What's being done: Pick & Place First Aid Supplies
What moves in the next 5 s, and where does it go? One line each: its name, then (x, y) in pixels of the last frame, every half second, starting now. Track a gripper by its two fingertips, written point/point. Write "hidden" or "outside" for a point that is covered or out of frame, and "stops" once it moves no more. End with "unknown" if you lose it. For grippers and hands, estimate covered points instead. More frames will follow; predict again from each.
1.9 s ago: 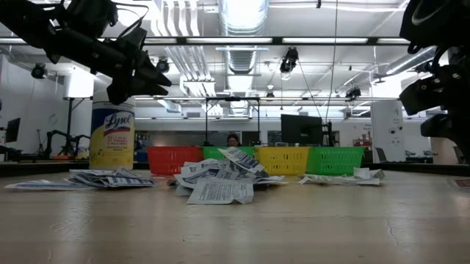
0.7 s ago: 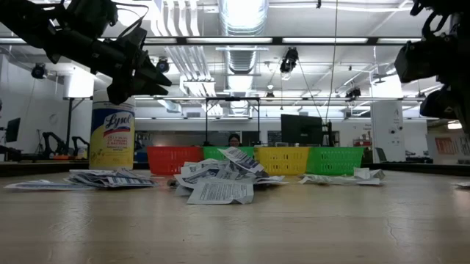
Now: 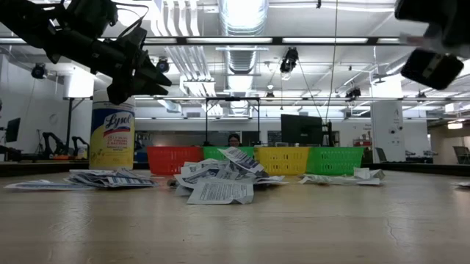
small first aid packet: (430, 41) hidden hidden (244, 48) (210, 42) (199, 45) (197, 46) (195, 46) (197, 46) (198, 62) (188, 95)
robot's left gripper: (167, 91)/(170, 83) (167, 91)/(170, 83) (177, 65)/(177, 54) (190, 51)/(188, 38) (193, 51)/(192, 39) (194, 54)/(193, 43) (194, 49)/(192, 38) (194, 44)/(193, 36) (195, 38)/(195, 38) (195, 57)/(195, 57) (181, 96)/(181, 96)
robot's right gripper: (446, 44)/(446, 44) outside (334, 56)/(334, 56) (261, 52)/(261, 53) (212, 46)/(212, 46) (199, 42)/(199, 42) (200, 45)/(200, 45) (202, 48)/(202, 48) (202, 49)/(202, 49) (224, 75)/(224, 77) (262, 96)/(262, 98)

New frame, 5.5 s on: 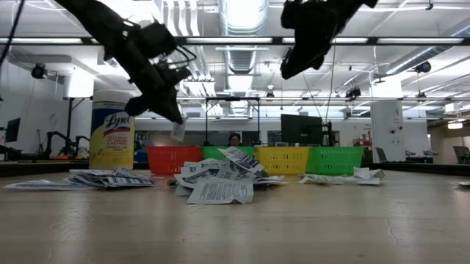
robot's left gripper: (181, 124)/(181, 124) (176, 153)/(176, 153) (178, 154)/(178, 154) (177, 154)/(182, 151) (178, 140)/(188, 136) (189, 95)/(195, 87) (184, 75)/(188, 66) (175, 54)/(176, 42) (172, 55)/(172, 43) stops
robot's right gripper: (284, 75)/(285, 77) (307, 60)/(307, 64) (314, 56)/(314, 59) (314, 56)/(314, 60) (315, 58)/(315, 61) (342, 76)/(341, 79) (421, 76)/(417, 81) outside/(468, 114) (463, 151)/(456, 153) (465, 166)/(458, 168) outside/(465, 185)

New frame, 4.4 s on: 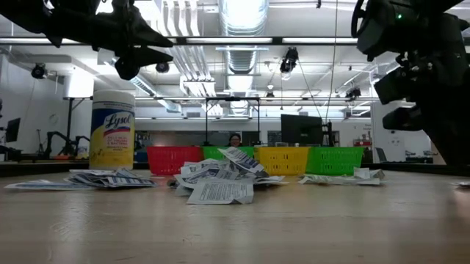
small first aid packet: (467, 184) (467, 185) (456, 183) (449, 183) (448, 183) (448, 183) (447, 182) (447, 180) (445, 173) (405, 131) (328, 71)
flat first aid packet: hidden hidden (465, 186) (462, 185) (461, 185) (461, 185) (461, 185) (459, 185) (455, 183) stops
robot's left gripper: (171, 56)/(172, 44) (171, 57)/(172, 44) (172, 56)/(173, 43) (172, 55)/(173, 42) (172, 56)/(173, 43) (172, 56)/(173, 44) (172, 56)/(173, 43) (172, 56)/(173, 43) (172, 56)/(173, 43) (174, 49)/(175, 36) (181, 44)/(181, 30)
robot's right gripper: (465, 165)/(458, 166) outside/(465, 184) (445, 183)/(439, 183) (420, 166)/(416, 165) (444, 169)/(439, 169) (441, 172)/(429, 172) (442, 193)/(429, 190) (436, 189)/(431, 188) (427, 179)/(427, 179) (388, 135)/(388, 135) (301, 45)/(301, 45)

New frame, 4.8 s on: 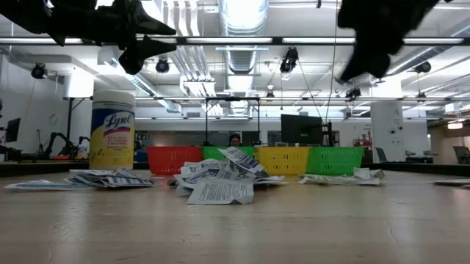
small first aid packet: (354, 78) (289, 62) (223, 46) (219, 45) (216, 45) (217, 45) (220, 52) (202, 81) (184, 109) (173, 126) hidden
robot's left gripper: (176, 45)/(176, 31) (187, 47)/(186, 33) (200, 47)/(200, 33) (201, 53)/(204, 41) (216, 49)/(220, 37) (222, 48)/(224, 43) (222, 51)/(222, 51) (196, 90)/(196, 90) (174, 105)/(174, 105) (174, 137)/(174, 137) (173, 158)/(173, 158)
robot's right gripper: (337, 79)/(337, 80) (266, 25)/(266, 25) (217, 37)/(218, 37) (208, 33)/(208, 33) (208, 33)/(208, 33) (212, 38)/(212, 38) (212, 37)/(212, 37) (246, 51)/(247, 51) (291, 64)/(292, 64) (309, 49)/(310, 50) (306, 57)/(307, 57)

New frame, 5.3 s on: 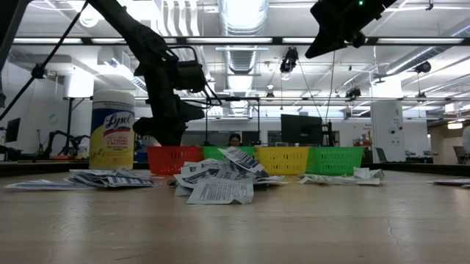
small first aid packet: (463, 181) (463, 181) (463, 181) (463, 181) (463, 181) (463, 181) (463, 181) (463, 182) (460, 181) (454, 176) (454, 157)
flat first aid packet: (452, 183) (452, 183) (452, 183) (452, 183) (452, 183) (452, 183) (452, 183) (452, 183) (448, 183) stops
robot's left gripper: (175, 160)/(175, 160) (170, 156)/(179, 154) (181, 93)/(187, 88) (190, 57)/(194, 48) (183, 55)/(187, 45) stops
robot's right gripper: (306, 57)/(307, 57) (307, 58)/(308, 58) (321, 77)/(321, 77) (396, 95)/(394, 96) (453, 112)/(451, 113) (466, 121)/(460, 128) outside outside/(469, 178) (468, 188)/(463, 187) (456, 182)/(454, 182) (460, 167)/(460, 167)

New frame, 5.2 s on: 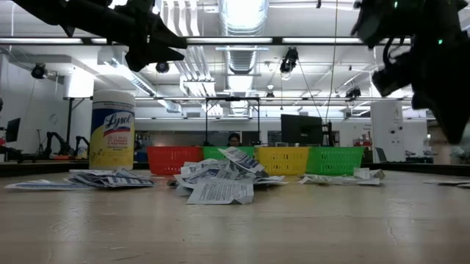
small first aid packet: (454, 149) (357, 10) hidden (289, 54) (253, 57) (215, 61) (212, 60) (209, 65) (201, 77) (176, 107) (179, 133)
robot's left gripper: (183, 55)/(187, 45) (184, 54)/(187, 44) (184, 53)/(187, 43) (192, 47)/(193, 34) (203, 58)/(205, 46) (207, 67)/(210, 56) (207, 63)/(210, 53) (208, 58)/(208, 58) (199, 80)/(199, 80) (168, 112)/(168, 112) (178, 140)/(178, 140)
robot's right gripper: (455, 140)/(455, 140) (355, 14)/(355, 14) outside (302, 59)/(302, 59) (245, 64)/(245, 64) (216, 59)/(216, 59) (214, 60)/(214, 60) (211, 60)/(211, 60) (235, 75)/(235, 75) (251, 63)/(251, 63) (268, 44)/(268, 44)

